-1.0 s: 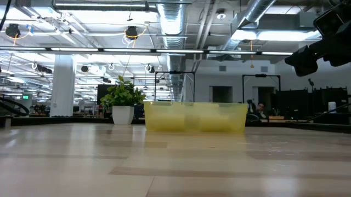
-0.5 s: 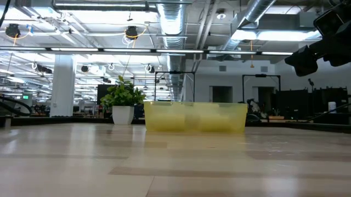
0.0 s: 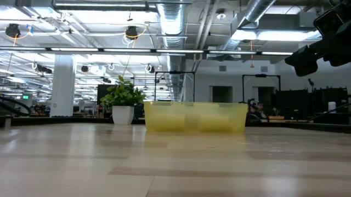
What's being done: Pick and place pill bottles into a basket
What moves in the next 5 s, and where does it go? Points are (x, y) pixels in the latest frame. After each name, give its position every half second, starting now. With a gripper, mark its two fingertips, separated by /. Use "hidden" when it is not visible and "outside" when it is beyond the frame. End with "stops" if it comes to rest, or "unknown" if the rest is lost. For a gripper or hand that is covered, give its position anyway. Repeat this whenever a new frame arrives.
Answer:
robot's left gripper: outside outside outside (101, 3)/outside (98, 26)/(79, 3) (96, 46)/(79, 25) (96, 50)/(79, 32) stops

